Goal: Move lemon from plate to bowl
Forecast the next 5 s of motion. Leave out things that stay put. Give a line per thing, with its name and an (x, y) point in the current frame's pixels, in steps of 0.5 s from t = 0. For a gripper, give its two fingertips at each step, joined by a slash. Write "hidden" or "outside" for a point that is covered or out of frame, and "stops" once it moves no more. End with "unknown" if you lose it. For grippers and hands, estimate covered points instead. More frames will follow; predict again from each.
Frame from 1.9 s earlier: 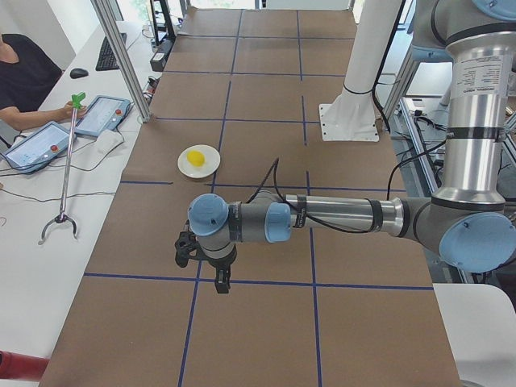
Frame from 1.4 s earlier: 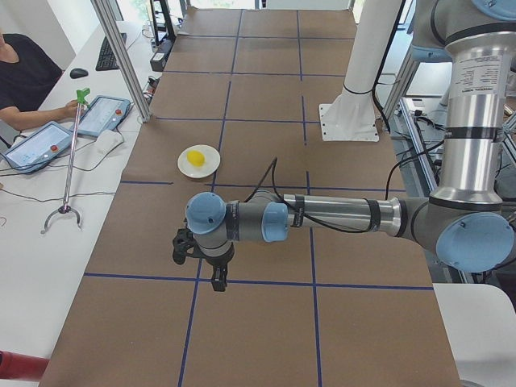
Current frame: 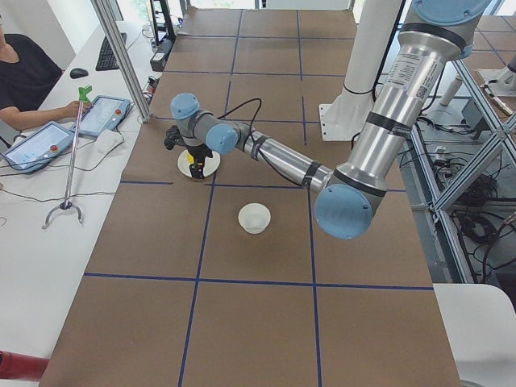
yellow lemon: (196, 158) (196, 158) (196, 158) (196, 158) (196, 158) (194, 157) (190, 156) (200, 157) (215, 171) (230, 191) (241, 201)
black robot gripper: (197, 177)/(199, 169) (194, 166)/(197, 158) (190, 158)/(193, 150) (191, 162)/(193, 153) (191, 165)/(193, 156) (190, 166)/(192, 156) (187, 163)/(189, 154) (197, 165)/(200, 155) (215, 180)/(217, 169) (231, 200)/(232, 189) (243, 212)/(244, 200)

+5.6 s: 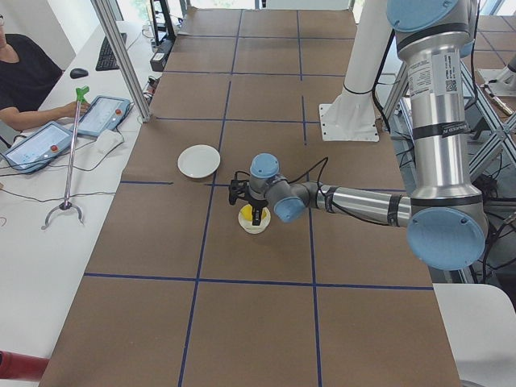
black robot gripper: (256, 224)/(257, 212) (250, 226)/(251, 214) (243, 227)/(245, 215) (240, 243)/(243, 232) (241, 270)/(243, 260) (242, 288)/(244, 278) stops

